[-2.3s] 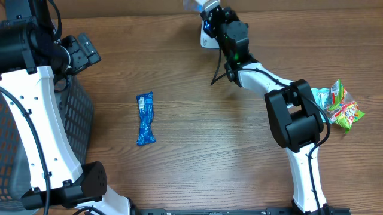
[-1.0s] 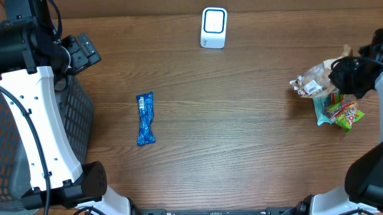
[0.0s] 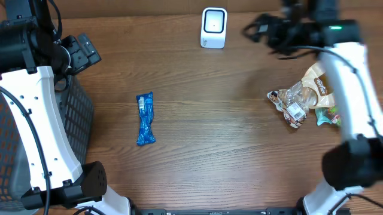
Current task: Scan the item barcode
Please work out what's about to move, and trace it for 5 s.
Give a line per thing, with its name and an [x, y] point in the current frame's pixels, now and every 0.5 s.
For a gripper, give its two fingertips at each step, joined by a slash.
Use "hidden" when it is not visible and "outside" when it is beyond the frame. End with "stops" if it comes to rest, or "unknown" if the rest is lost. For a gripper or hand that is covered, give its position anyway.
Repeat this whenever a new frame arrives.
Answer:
blue snack packet: [145, 118] [164, 112] [183, 106] [199, 101] [202, 101] [203, 101] [203, 101] [203, 102] [200, 103] [200, 102] [205, 91]
robot's right gripper: [238, 34]/[260, 42] [148, 93]/[166, 90] [156, 125]/[165, 124] [205, 108]/[221, 111] [201, 76]/[222, 68] [212, 80]/[230, 76] [209, 75]/[227, 76] [184, 86]/[204, 93] [201, 78]/[217, 76] [203, 98]/[213, 92] [199, 101]/[206, 96]

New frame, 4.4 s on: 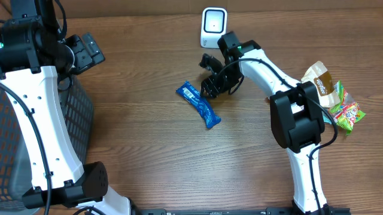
blue snack packet: [199, 105] [204, 93] [209, 81] [215, 70] [223, 46] [231, 23] [241, 19] [238, 21] [245, 14] [236, 10] [222, 13]
robot's right gripper: [202, 97]/[213, 90] [198, 101]/[206, 96] [203, 102]/[204, 101] [211, 65]/[211, 65] [219, 51]/[219, 51] [229, 12]/[229, 12] [242, 7]/[242, 7] [236, 10]/[236, 10] [244, 8]/[244, 8] [234, 6]/[234, 6] [223, 11]/[223, 11]

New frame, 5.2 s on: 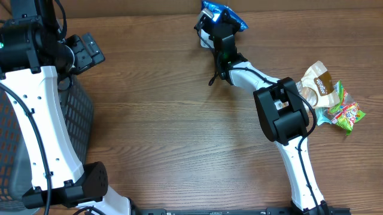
clear and beige snack bag: [303, 96] [303, 96] [303, 96] [303, 96] [301, 96] [298, 96] [294, 96] stops
blue snack packet: [224, 16] [226, 15] [226, 23] [224, 37] [241, 54] [279, 77] [315, 98] stops
robot's right gripper: [227, 13]/[227, 13] [229, 12]/[229, 12] [228, 15]/[228, 15] [222, 27]/[222, 27] [304, 56]/[304, 56] [323, 82]/[340, 94] [315, 78]/[352, 91] [341, 97]/outside [326, 104]/[361, 114] [304, 116]/[332, 123] [302, 116]/[330, 123]

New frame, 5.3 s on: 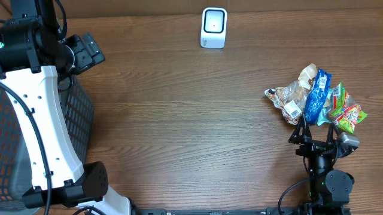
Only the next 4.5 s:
robot's left gripper: [64, 77]/[97, 56] [60, 49]/[91, 27] [86, 100]/[118, 91] [97, 127]/[129, 121] [99, 131]/[132, 126] stops

